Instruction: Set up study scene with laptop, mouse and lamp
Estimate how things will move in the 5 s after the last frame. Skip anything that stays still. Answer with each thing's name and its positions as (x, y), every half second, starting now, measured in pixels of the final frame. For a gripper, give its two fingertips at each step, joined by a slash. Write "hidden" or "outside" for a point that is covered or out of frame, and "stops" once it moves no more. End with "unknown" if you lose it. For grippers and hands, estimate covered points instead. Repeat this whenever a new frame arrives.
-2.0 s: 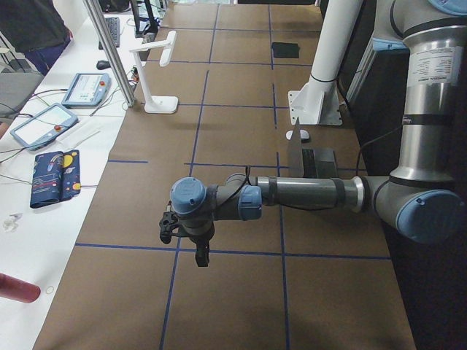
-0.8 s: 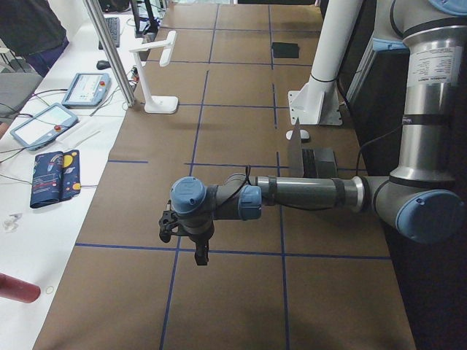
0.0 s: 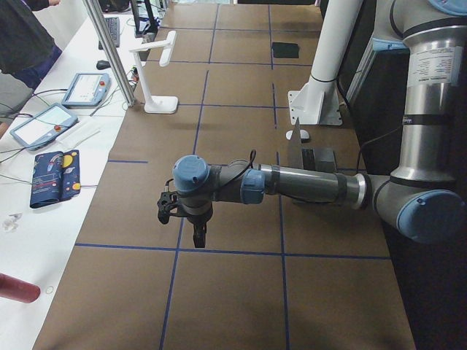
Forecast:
robot's left gripper: (203, 242)/(204, 216) (214, 206)/(211, 181) (236, 173)/(228, 152) (261, 153)/(248, 136) (280, 141)/(263, 128) (292, 139)/(272, 131) (299, 141)/(277, 135) (313, 143)/(291, 140) stops

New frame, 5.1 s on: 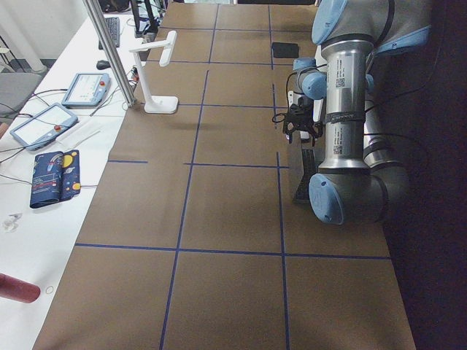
grey laptop: (312, 171) (312, 171) (311, 173) (309, 176) (282, 171) (255, 166) (230, 157) (214, 139) (216, 121) (218, 111) (217, 109)
robot's left gripper: (313, 146)/(292, 143) (312, 147)/(292, 145) (301, 150)/(293, 149) (291, 150)/(290, 150) (276, 147)/(275, 147) (244, 139)/(243, 139) (211, 127)/(210, 127) (198, 107)/(197, 107) (201, 89)/(200, 89) (204, 82)/(203, 81) (204, 81)/(203, 80)

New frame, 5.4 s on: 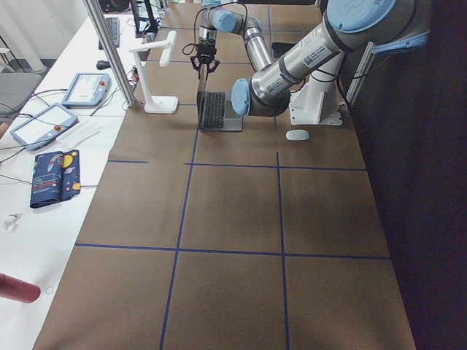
robot's left gripper: (206, 81)/(200, 80) (213, 74)/(195, 70) (216, 74)/(198, 69) (234, 91)/(218, 83) (252, 102)/(240, 91) (267, 106)/(257, 94) (271, 107)/(263, 94) (274, 106)/(267, 94) (276, 104)/(268, 92) stops
robot's right gripper: outside outside outside outside (232, 5)/(235, 2) (242, 22)/(244, 18) (255, 27)/(257, 22) (262, 35)/(264, 30) (272, 40)/(274, 35) (279, 43)/(280, 37) (283, 46)/(284, 39)

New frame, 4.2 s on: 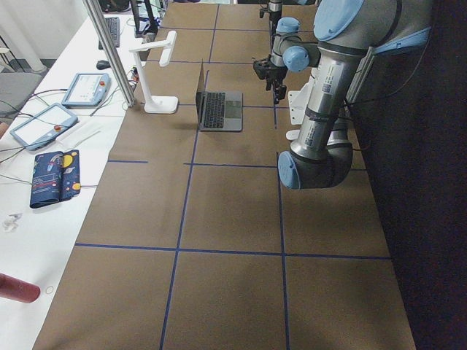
black mouse pad: hidden hidden hidden hidden hidden hidden hidden (250, 69) (235, 75) (228, 79) (225, 80)
robot's right gripper: (276, 41)/(277, 36) (281, 45)/(282, 38) (284, 47)/(285, 40) (285, 47)/(285, 43) (285, 45)/(285, 45) (280, 47)/(280, 47) (266, 53)/(266, 53) (250, 62)/(250, 62) (235, 70)/(235, 70) (225, 72)/(225, 72) (224, 72)/(224, 72)

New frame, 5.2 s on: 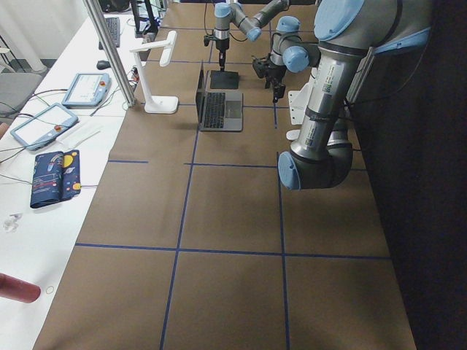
robot's left gripper: (274, 102)/(267, 89) (279, 108)/(274, 95) (288, 122)/(285, 109) (298, 132)/(294, 119) (304, 140)/(299, 128) (303, 141)/(299, 129) (302, 140)/(298, 128) (296, 139)/(293, 126) stops
robot's right gripper: (224, 72)/(224, 69) (219, 62)/(222, 56) (218, 47)/(221, 40) (219, 34)/(221, 26) (218, 29)/(220, 21) stops

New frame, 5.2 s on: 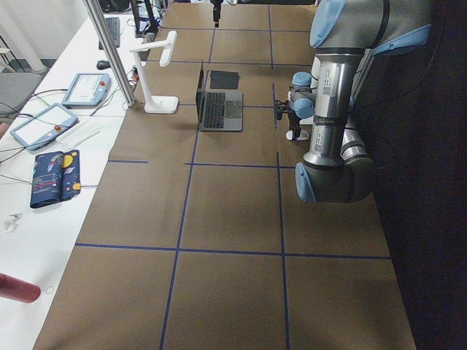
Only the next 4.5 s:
white mouse: (298, 135) (285, 128) (273, 121) (261, 112) (249, 95) (239, 86) (230, 80) (223, 76) (222, 79) (221, 81)
robot's left gripper: (294, 140)/(291, 130) (291, 135)/(290, 128) (277, 130)/(275, 123) (255, 114)/(254, 107) (244, 98)/(243, 91) (235, 84)/(234, 77) (224, 76)/(224, 69) (219, 79)/(219, 72) (219, 80)/(219, 70) (219, 80)/(219, 67)
robot's right gripper: (219, 28)/(220, 20) (218, 28)/(220, 20) (218, 26)/(219, 18) (221, 10)/(220, 2) outside outside stops

